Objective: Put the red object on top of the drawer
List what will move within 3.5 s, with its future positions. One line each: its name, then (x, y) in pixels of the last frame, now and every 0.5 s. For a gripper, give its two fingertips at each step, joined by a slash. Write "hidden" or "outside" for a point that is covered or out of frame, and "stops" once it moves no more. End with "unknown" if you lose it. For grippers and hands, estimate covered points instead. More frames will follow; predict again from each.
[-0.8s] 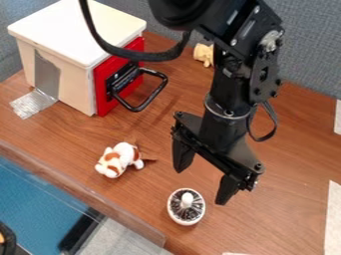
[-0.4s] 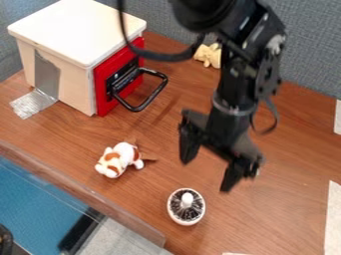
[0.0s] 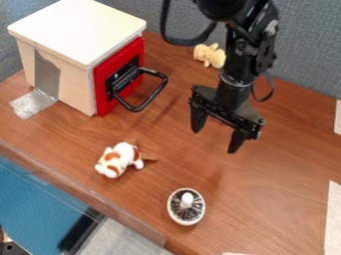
red and white toy sushi: hidden hidden hidden (214, 79) (164, 51) (105, 21) (84, 19) (78, 26)
black robot gripper: (196, 132)/(231, 152) (198, 115)/(230, 131) (200, 97)/(229, 110) (203, 80)/(228, 89) (152, 48)/(178, 57) (93, 18)/(119, 28) (72, 16)/(98, 27) (62, 20)/(94, 33)

